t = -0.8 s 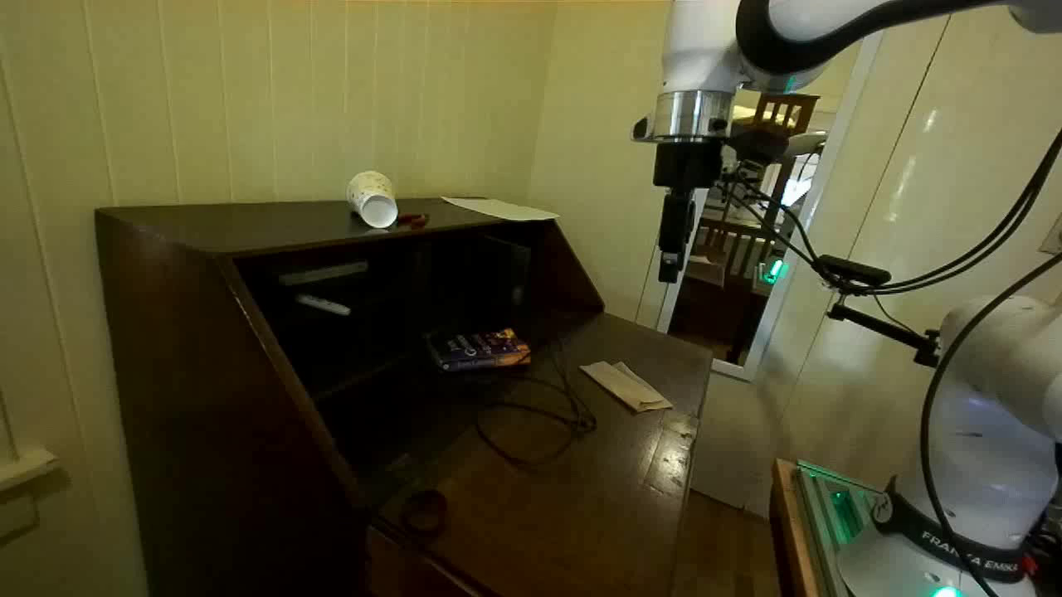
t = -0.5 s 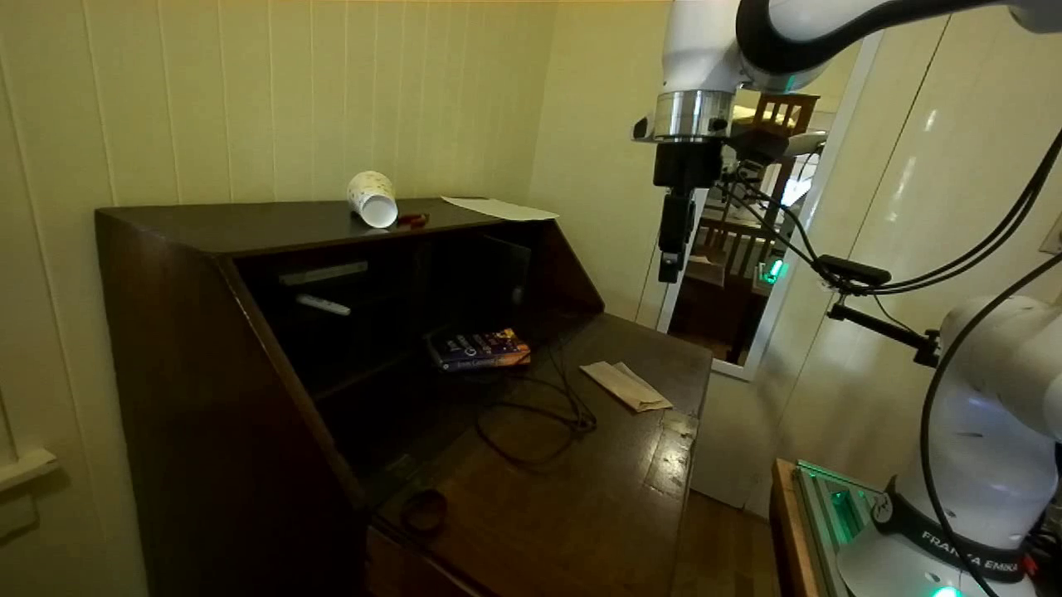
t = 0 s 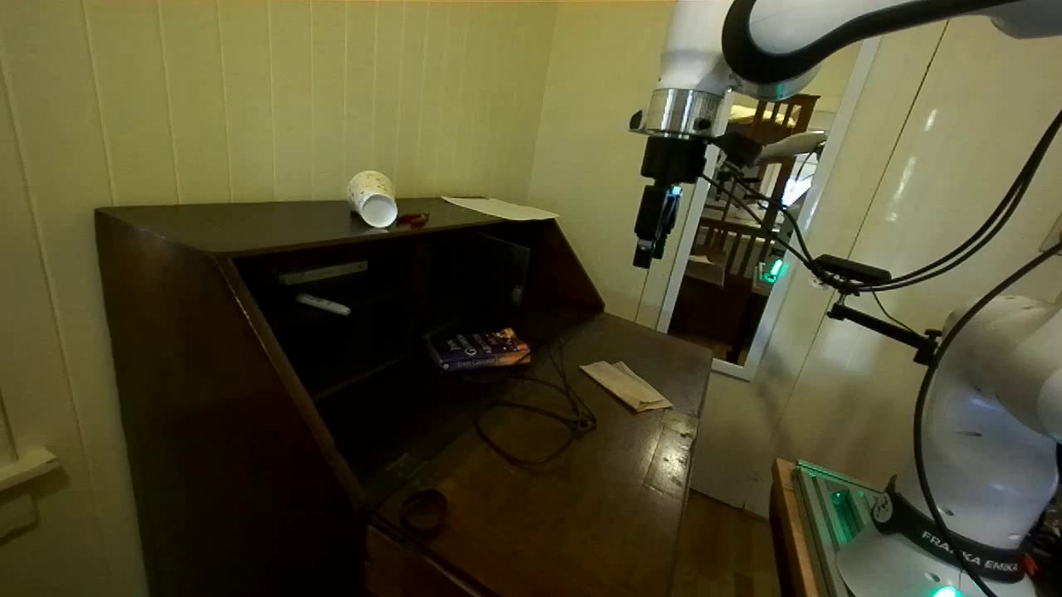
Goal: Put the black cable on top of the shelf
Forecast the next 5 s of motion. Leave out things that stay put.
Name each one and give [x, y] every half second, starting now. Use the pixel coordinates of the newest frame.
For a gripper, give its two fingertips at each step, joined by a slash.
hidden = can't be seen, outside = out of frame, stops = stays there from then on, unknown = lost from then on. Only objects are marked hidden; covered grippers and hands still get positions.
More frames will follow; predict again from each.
black cable: [534, 415] [534, 415] [534, 415] [534, 415] [534, 415] [534, 415] [534, 415] [538, 415] [539, 414] [534, 375] [532, 292]
gripper: [654, 257]/[640, 266] [619, 266]/[594, 270] [610, 276]/[581, 280] [585, 311]/[550, 317] [580, 344]/[546, 351] [575, 352]/[541, 359] [576, 362]/[543, 370] [562, 373]/[543, 378] [555, 374]/[553, 374] [535, 326]/[533, 327] [527, 227]/[525, 228]

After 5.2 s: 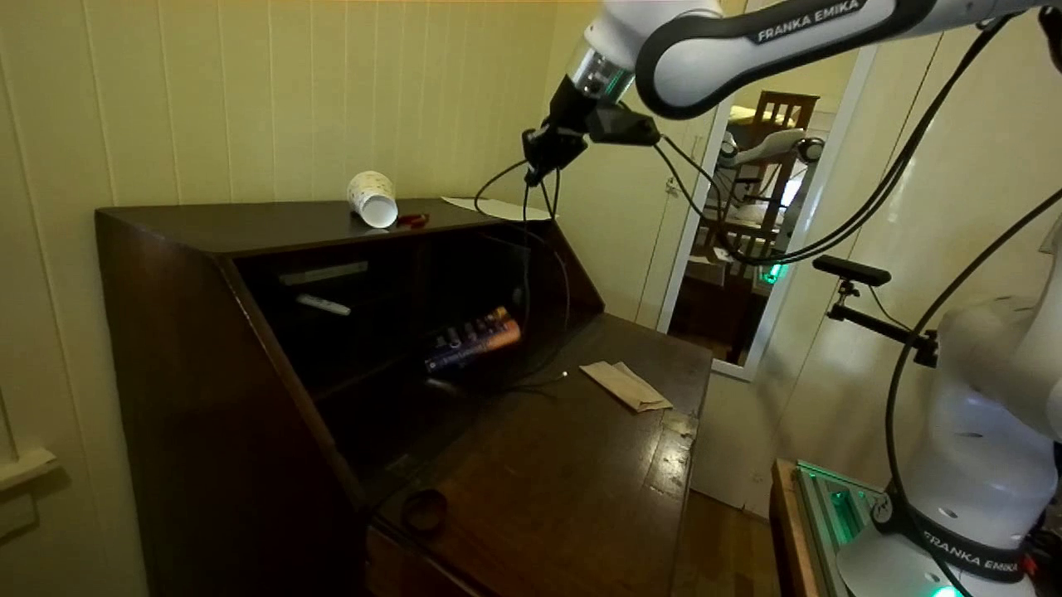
black cable: [531, 259] [543, 203] [544, 209] [498, 165] [452, 121] [406, 80] [366, 82] [327, 85] [303, 100] [301, 121] [309, 149]
blue and orange book: [473, 340] [488, 357] stops
gripper: [531, 183]/[530, 183] [550, 122]/[548, 121] [546, 116]/[544, 116] outside outside outside outside outside outside outside [334, 62]/[332, 60]

